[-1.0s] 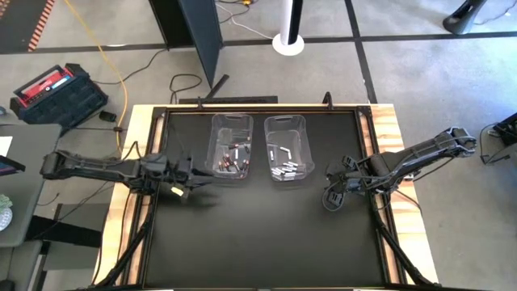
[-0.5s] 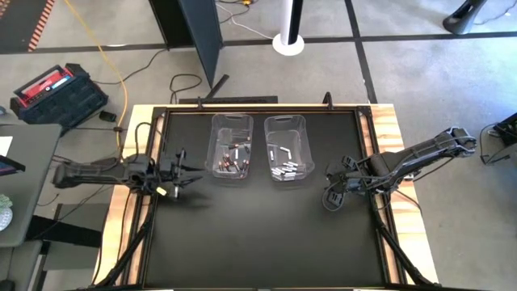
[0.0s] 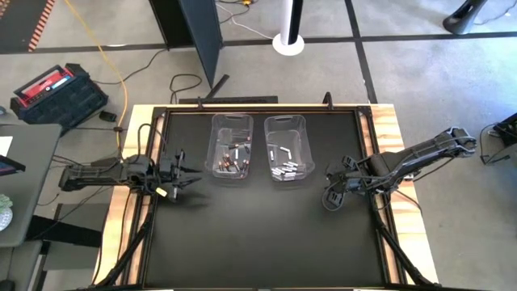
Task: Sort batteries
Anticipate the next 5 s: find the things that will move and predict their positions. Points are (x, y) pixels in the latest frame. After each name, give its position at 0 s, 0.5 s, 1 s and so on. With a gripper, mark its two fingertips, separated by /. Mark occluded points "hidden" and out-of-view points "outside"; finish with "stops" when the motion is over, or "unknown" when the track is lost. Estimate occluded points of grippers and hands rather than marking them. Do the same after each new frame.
right gripper: (326, 176)/(324, 188) (319, 176)/(317, 188) (312, 176)/(309, 188) (312, 172)/(311, 184) (317, 167)/(318, 179) (321, 167)/(323, 178) (320, 170)/(322, 182) (317, 174)/(318, 187) stops

